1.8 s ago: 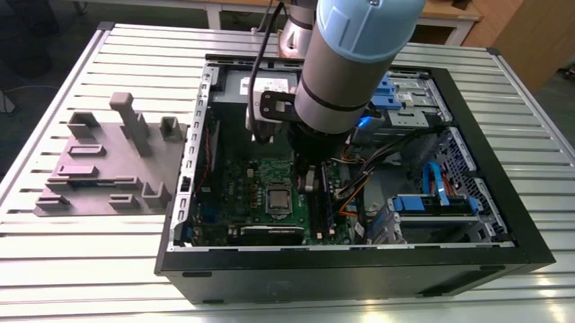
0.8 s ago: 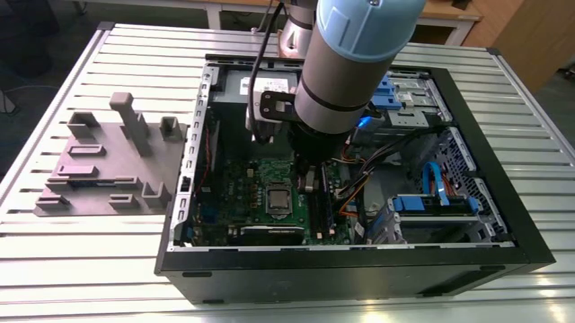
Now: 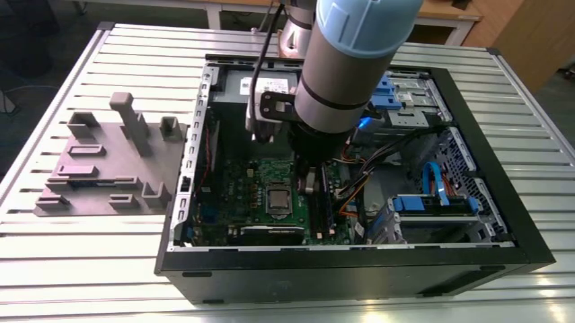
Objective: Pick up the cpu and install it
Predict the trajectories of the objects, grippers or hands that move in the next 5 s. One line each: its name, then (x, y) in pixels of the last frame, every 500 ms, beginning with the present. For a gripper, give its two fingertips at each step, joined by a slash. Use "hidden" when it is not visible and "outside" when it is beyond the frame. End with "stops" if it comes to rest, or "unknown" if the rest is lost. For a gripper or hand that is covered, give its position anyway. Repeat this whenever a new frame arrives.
gripper: (299, 185)/(299, 186) (299, 191)/(299, 191) (299, 193)/(299, 193) (299, 194)/(299, 194) (299, 195)/(299, 195) (300, 196)/(300, 196) (300, 197)/(300, 197) (300, 199)/(300, 200) (299, 201)/(299, 201) stops

